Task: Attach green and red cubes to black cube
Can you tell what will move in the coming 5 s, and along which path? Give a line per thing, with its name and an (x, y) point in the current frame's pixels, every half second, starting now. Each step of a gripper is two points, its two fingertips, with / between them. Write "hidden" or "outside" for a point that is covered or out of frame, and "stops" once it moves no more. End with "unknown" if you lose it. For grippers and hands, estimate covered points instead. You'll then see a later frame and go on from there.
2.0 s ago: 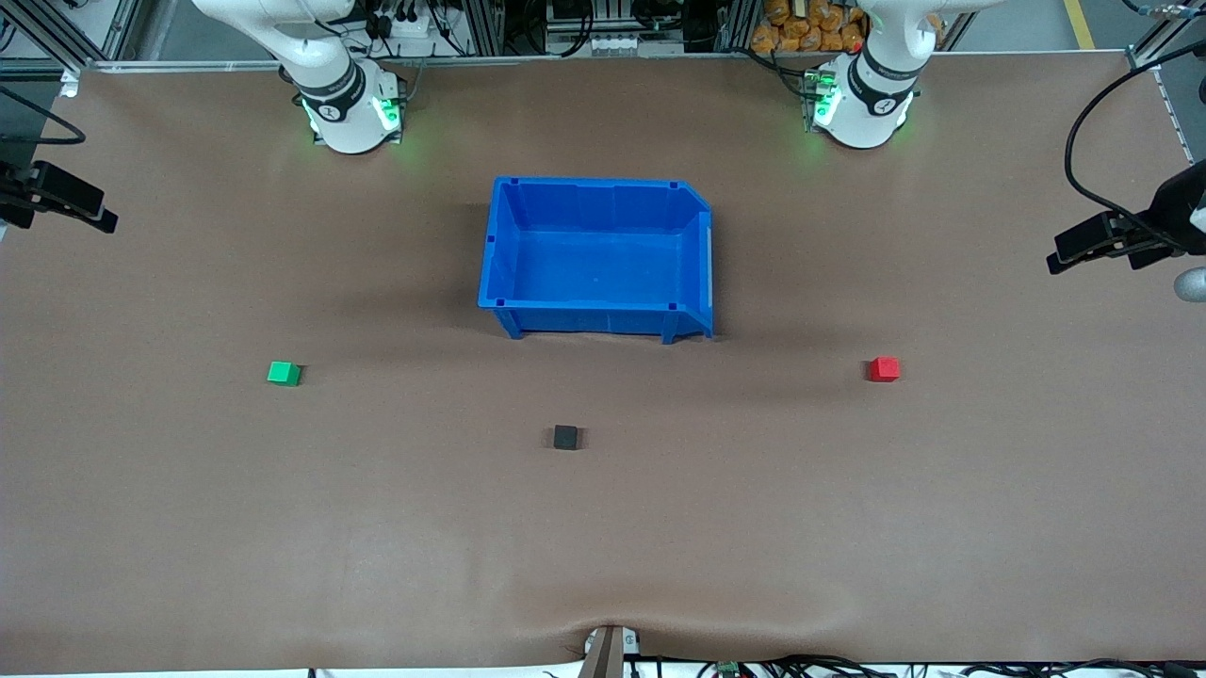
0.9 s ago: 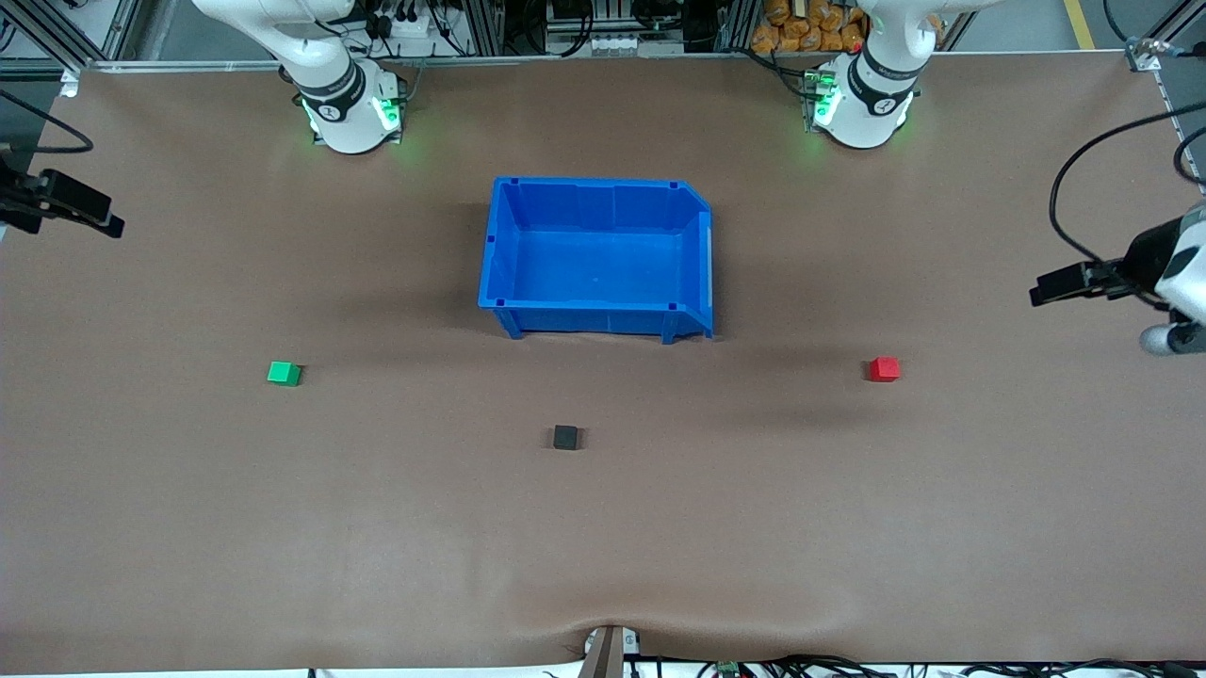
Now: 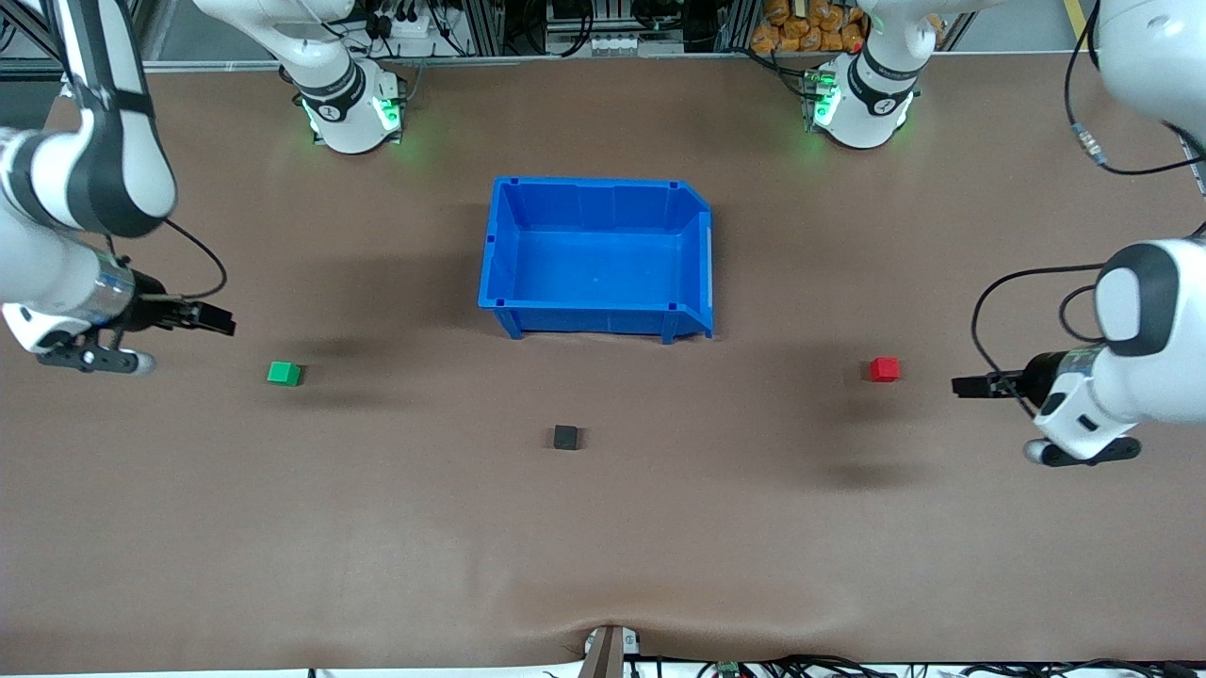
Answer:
green cube: (283, 373) (283, 373) (283, 373) (283, 373) (283, 373) (275, 384) (271, 406) (288, 439) hidden hidden hidden
red cube: (884, 369) (884, 369) (884, 369) (884, 369) (884, 369) (884, 368) (877, 370) (859, 392) (819, 417) (760, 432) (726, 436)
robot's left gripper: (962, 387)/(1019, 381) (913, 393)/(967, 389) (891, 396)/(941, 393) (862, 390)/(909, 387) (864, 383)/(904, 381) (872, 374)/(898, 372) (872, 365)/(891, 361) (856, 395)/(873, 385) (817, 425)/(829, 407) (757, 441)/(765, 420) (736, 447)/(741, 426)
robot's right gripper: (174, 324)/(230, 329) (221, 352)/(272, 357) (244, 371)/(292, 374) (253, 372)/(299, 375) (270, 372)/(300, 373) (272, 379)/(291, 376) (254, 414)/(271, 401) (282, 449)/(292, 427) (359, 462)/(361, 439) (437, 439)/(438, 416) (480, 427)/(487, 405)

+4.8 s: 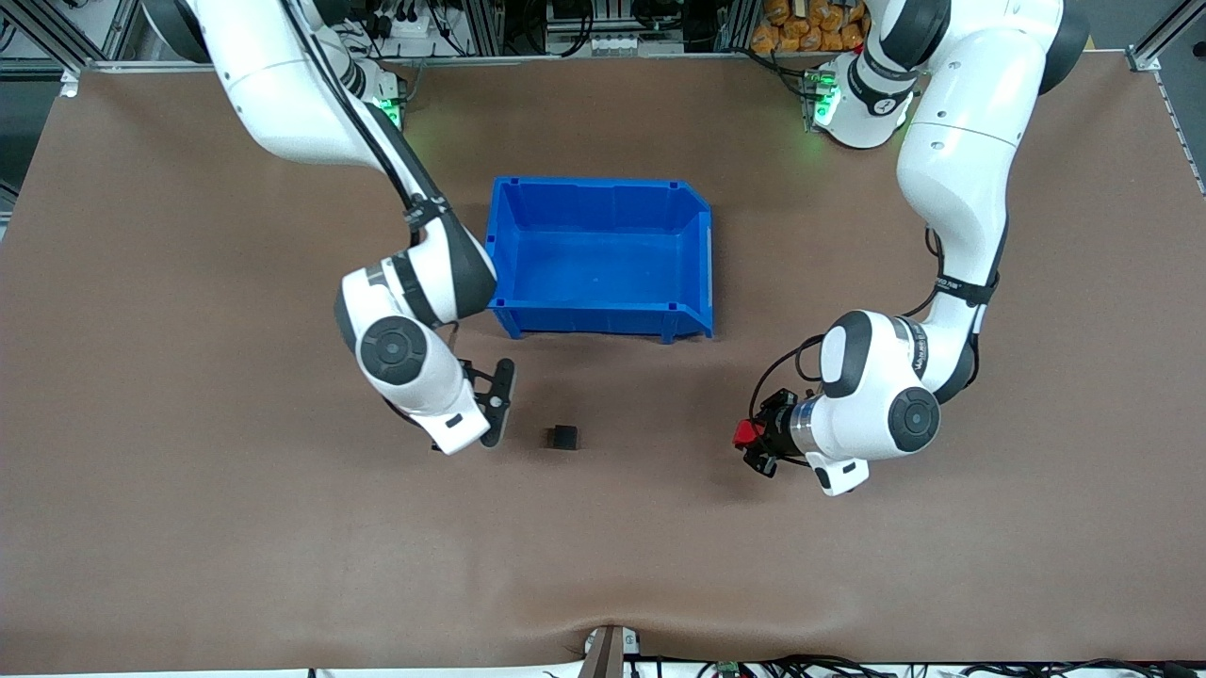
red cube: (748, 435) (688, 438) (653, 439) (622, 434) (602, 431) (597, 433) stops
robot's left gripper: (744, 444)/(751, 423) (686, 450)/(687, 429) (658, 452)/(657, 431) (616, 442)/(615, 421) (602, 439)/(602, 419) (601, 442)/(601, 422) (592, 445)/(591, 424) (589, 445)/(588, 425) (595, 459)/(592, 412) (624, 467)/(629, 416) (679, 462)/(701, 414)
robot's right gripper: (464, 427)/(469, 405) (509, 430)/(515, 409) (521, 444)/(528, 424) (532, 447)/(538, 427) (533, 452)/(542, 419) (521, 466)/(535, 417) (434, 482)/(456, 430) (330, 486)/(368, 432) (168, 447)/(234, 399) (52, 323)/(133, 300) (50, 228)/(129, 225)

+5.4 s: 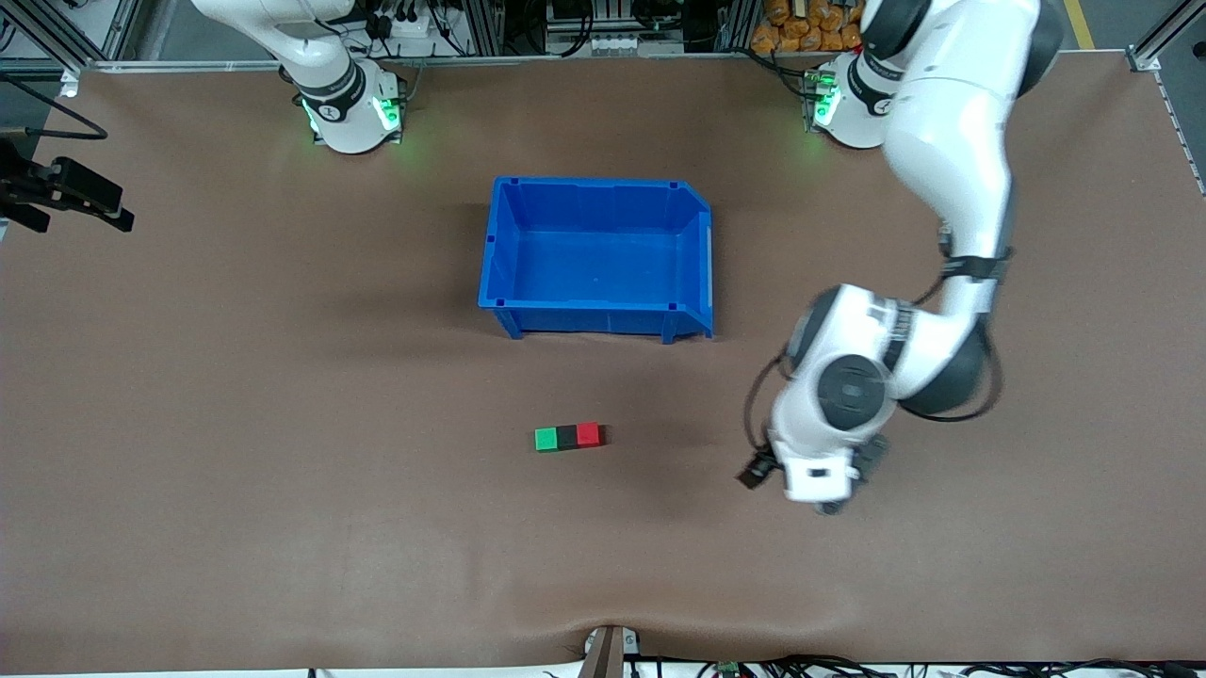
robot's left gripper: (760, 470)/(796, 426) (887, 478)/(939, 446) (971, 477)/(1032, 457) (1014, 469)/(1081, 455) (1020, 457)/(1089, 447) (1070, 380)/(1149, 370) (1098, 249)/(1187, 239) (1104, 173)/(1190, 163) (1108, 184)/(1195, 177) (1099, 201)/(1186, 195) (1099, 209)/(1186, 203)

